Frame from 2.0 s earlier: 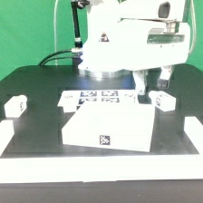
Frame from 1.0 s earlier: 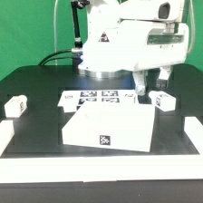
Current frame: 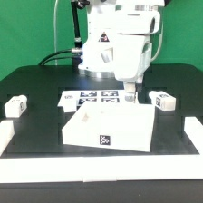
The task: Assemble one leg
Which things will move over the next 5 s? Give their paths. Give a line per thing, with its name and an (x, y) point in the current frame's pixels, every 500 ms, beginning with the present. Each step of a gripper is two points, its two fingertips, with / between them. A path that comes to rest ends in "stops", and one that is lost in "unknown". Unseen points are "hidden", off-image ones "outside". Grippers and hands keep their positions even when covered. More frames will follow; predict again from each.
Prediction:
white square tabletop: (110, 125) (110, 125) (110, 125) (110, 125) (109, 126) (108, 125) (124, 131) (137, 135) (149, 137) (152, 137) (152, 137)
gripper: (131, 100)/(136, 92) (134, 109)/(137, 101) (126, 114)/(130, 106) (122, 117)/(127, 108) (124, 113)/(125, 111) (124, 113)/(125, 112) (130, 117)/(130, 116) (140, 121)/(140, 120) (149, 122)/(148, 121) (151, 125)/(148, 119) (152, 129)/(147, 116)

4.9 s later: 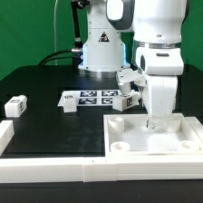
gripper: (152, 129)/(147, 116) (152, 129)/(147, 116) (155, 107)/(152, 98) (154, 100)/(155, 92) (148, 98)/(167, 92) (156, 98)/(182, 93) (154, 97)/(179, 93) (151, 95)/(174, 90) (150, 96)/(172, 92) (149, 101)/(171, 97) (155, 101)/(166, 99)

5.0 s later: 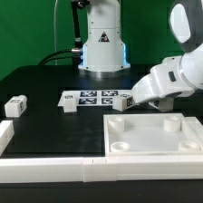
white table leg with tags: (160, 101) (161, 96) (163, 82) (165, 73) (167, 76) (168, 77) (168, 84) (182, 97) (201, 109) (197, 113) (193, 117)
gripper: (155, 101)/(166, 99) (156, 101)/(165, 99) (157, 75)/(168, 74) (162, 72)/(173, 72) (153, 73)/(165, 73) (158, 77)/(171, 76) (158, 86)/(170, 85) (161, 91)/(174, 90) (196, 107)/outside (189, 108)/(201, 107) (184, 115)/(197, 113)

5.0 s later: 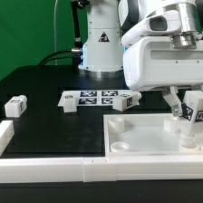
white table leg with tags: (193, 117) (193, 124) (195, 125) (195, 126) (195, 126) (195, 126) (195, 126) (195, 126) (193, 126) (195, 127) (193, 127)
gripper: (184, 115)/(197, 113) (186, 123)/(199, 122) (186, 123)/(199, 122) (178, 124)/outside (180, 109)/outside (182, 113)/outside (182, 123)/outside (185, 124)/outside (188, 122)/(201, 119) (186, 122)/outside (184, 121)/(201, 124)

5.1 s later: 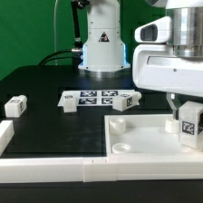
gripper: (184, 120)/(201, 124) (175, 120)/outside (173, 124)/outside (178, 127)/outside (186, 125)/(200, 121) (187, 123)/outside (184, 123)/(201, 125) (183, 121)/(200, 126) (173, 120)/outside (173, 123)/outside (179, 124)/outside

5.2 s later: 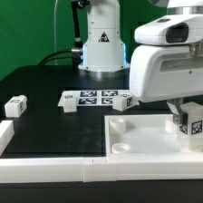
gripper: (183, 124)/(201, 120) (185, 122)/outside (184, 121)/(201, 125) (186, 120)/(200, 126) (181, 119)/outside (173, 123)/outside (174, 126)/outside (183, 125)/(201, 124) (183, 123)/(201, 126) (184, 122)/(196, 128) (184, 121)/(195, 129)

